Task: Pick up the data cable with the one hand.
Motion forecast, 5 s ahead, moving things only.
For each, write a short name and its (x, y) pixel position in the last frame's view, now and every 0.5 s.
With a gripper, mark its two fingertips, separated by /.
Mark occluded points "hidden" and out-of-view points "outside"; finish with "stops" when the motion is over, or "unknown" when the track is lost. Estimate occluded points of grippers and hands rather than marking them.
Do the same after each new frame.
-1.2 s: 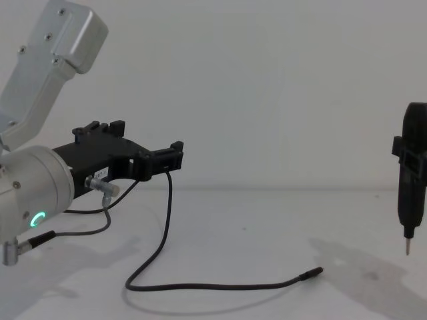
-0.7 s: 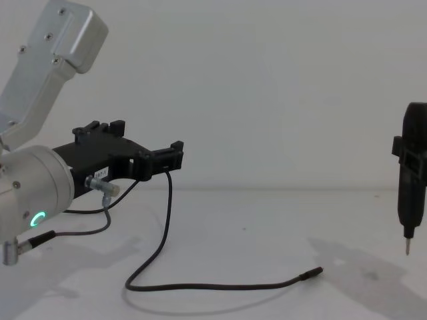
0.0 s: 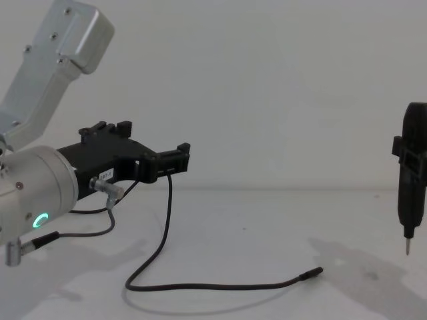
black data cable: (167, 250) (167, 250) (167, 250) (167, 250) (167, 250) (167, 250) (167, 250) (165, 248) (160, 241) (157, 240) (165, 226)
black test pen: (412, 172) (412, 172) (412, 172) (412, 172) (412, 172) (412, 172) (412, 172) (412, 172) (412, 172) (412, 172) (411, 135)
left gripper: (185, 148)/(127, 127) (214, 171)/(160, 138) (236, 209)/(191, 160) (252, 252)/(214, 190) (256, 272)/(220, 209) (258, 285)/(223, 223) (261, 292)/(227, 233) (261, 287)/(234, 240) (254, 273)/(242, 253) (249, 264)/(244, 258) (257, 236)/(252, 230)
right gripper: (404, 155)/(396, 145) (404, 155)/(396, 145) (404, 155)/(396, 145) (404, 155)/(396, 145) (404, 155)/(396, 145) (404, 155)/(396, 145) (404, 155)/(396, 145) (404, 155)/(396, 145) (404, 155)/(396, 145) (404, 155)/(396, 145) (405, 119)/(393, 109)

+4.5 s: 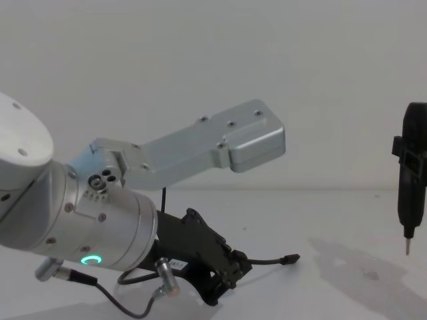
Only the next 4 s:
black data cable: (157, 240) (165, 226) (167, 205) (166, 194) (165, 187) stops
black test pen: (412, 172) (411, 135) (405, 79) (393, 48) (378, 29) (362, 36) (356, 41) (351, 41) (345, 41)
left gripper: (249, 264)/(244, 258) (257, 236)/(252, 230) (253, 198)/(248, 191) (248, 176)/(243, 168) (243, 161)/(238, 153) (243, 158)/(238, 150) stops
right gripper: (404, 155)/(396, 145) (405, 119)/(393, 109) (403, 52)/(389, 45) (394, 19)/(379, 15) (382, 0)/(366, 0) (364, 2)/(349, 2) (356, 11)/(342, 8) (351, 10)/(336, 8) (345, 10)/(331, 7)

